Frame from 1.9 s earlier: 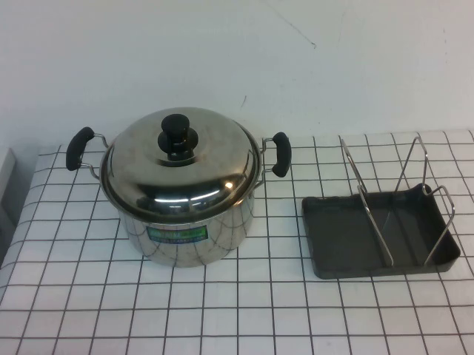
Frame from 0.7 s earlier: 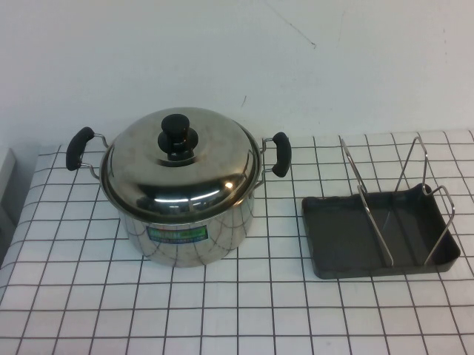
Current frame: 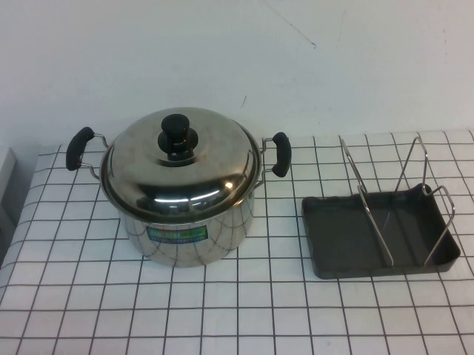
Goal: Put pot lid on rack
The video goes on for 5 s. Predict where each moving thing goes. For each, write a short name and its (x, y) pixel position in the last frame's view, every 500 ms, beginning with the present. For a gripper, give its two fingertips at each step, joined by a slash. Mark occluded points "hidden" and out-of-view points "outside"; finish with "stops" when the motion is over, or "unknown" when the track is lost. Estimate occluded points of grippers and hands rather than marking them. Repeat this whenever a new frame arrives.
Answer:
steel pot lid with black knob: (180, 164) (180, 164) (180, 164) (180, 164) (180, 164) (180, 164) (180, 164) (180, 164) (180, 164) (181, 142) (186, 115)
left gripper: outside outside outside outside outside outside (167, 161)/(142, 120) (180, 153)/(162, 120) (202, 141)/(194, 120) (207, 116)/(194, 96) (211, 87)/(196, 67)

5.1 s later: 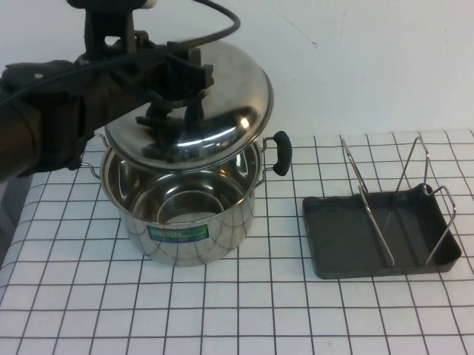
steel pot lid with black knob: (189, 106) (311, 126) (373, 152) (382, 162) (397, 148) (408, 121) (405, 101) (401, 81) (378, 108) (365, 129) (369, 141)
left gripper: (211, 76)/(198, 56) (307, 72)/(290, 59) (372, 92)/(355, 77) (385, 99)/(369, 84) (395, 98)/(383, 83) (368, 119)/(359, 95) (287, 181)/(280, 136) (206, 243)/(201, 177) (177, 281)/(173, 251) (162, 302)/(158, 292) (167, 296)/(163, 285)
right gripper: outside outside outside (462, 139)/(471, 159) (460, 127)/(470, 142) (447, 110)/(457, 117) (417, 96)/(426, 96) (388, 81)/(396, 74) (354, 113)/(367, 105) (336, 136)/(352, 128) (342, 145)/(357, 138)

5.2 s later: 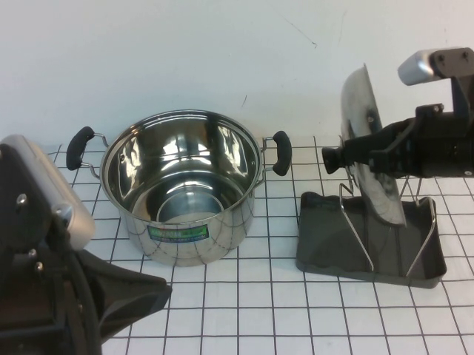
steel pot lid with black knob: (371, 146) (380, 168) (385, 179) (390, 184) stops
left gripper: (169, 294)/(164, 283) (176, 288)/(171, 277) (177, 290)/(173, 279) (178, 298)/(173, 286) (179, 302)/(174, 292) (176, 296)/(172, 285) (164, 268)/(162, 257) outside (2, 309)/(1, 304) (5, 311)/(1, 303) (9, 314)/(4, 303)
right gripper: (344, 149)/(359, 142) (358, 160)/(371, 152) (356, 167)/(375, 158) (361, 165)/(389, 156) (383, 160)/(408, 153) (395, 153)/(417, 148) outside outside outside outside outside

